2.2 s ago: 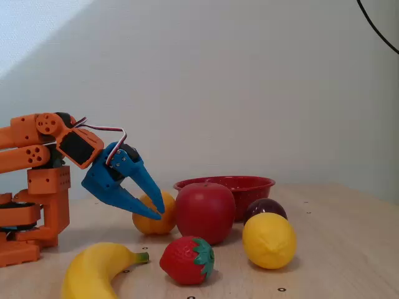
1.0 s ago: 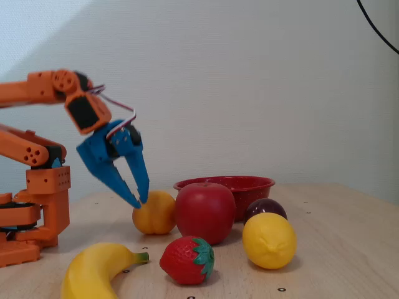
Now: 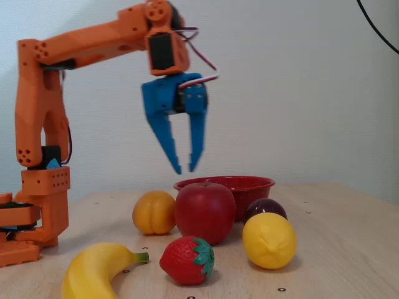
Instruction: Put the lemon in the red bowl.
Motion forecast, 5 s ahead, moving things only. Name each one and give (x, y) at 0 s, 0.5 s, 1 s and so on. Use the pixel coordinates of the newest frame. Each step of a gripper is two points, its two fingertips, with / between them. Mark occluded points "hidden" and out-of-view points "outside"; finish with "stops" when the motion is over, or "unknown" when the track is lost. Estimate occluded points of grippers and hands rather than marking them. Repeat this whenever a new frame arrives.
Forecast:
blue robot gripper: (180, 174)/(191, 171) (209, 191)/(278, 175) (219, 219)/(318, 178) (225, 242)/(326, 203) (228, 258)/(331, 219) (237, 265)/(337, 224) (237, 266)/(332, 231) (237, 266)/(328, 237) (236, 267)/(325, 242) (233, 268)/(324, 245) (230, 269)/(323, 247)

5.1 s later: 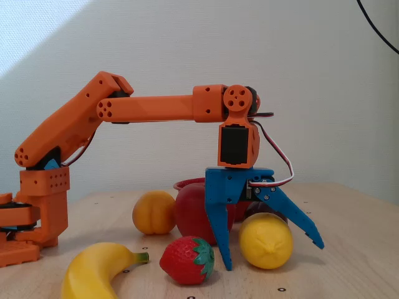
yellow lemon: (266, 241) (268, 240) (269, 240) (262, 241) (259, 241) (245, 190) (220, 104) (214, 124) (216, 168) (231, 189) (240, 195)
blue robot gripper: (229, 270)/(322, 248) (232, 267)/(322, 244) (233, 265)/(321, 243) (232, 265)/(307, 252) (231, 259)/(295, 253) (222, 207)/(277, 195) (204, 126)/(251, 103) (203, 145)/(234, 120) (203, 186)/(233, 163) (211, 186)/(236, 168) (209, 152)/(221, 143)

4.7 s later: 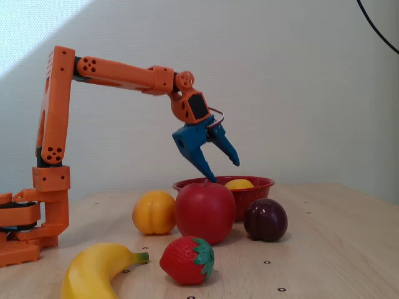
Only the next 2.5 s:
blue robot gripper: (215, 182)/(238, 166) (206, 132)/(209, 127) (178, 172)/(181, 166) (172, 217)/(175, 211) (160, 218)/(163, 212) (161, 218)/(164, 212)

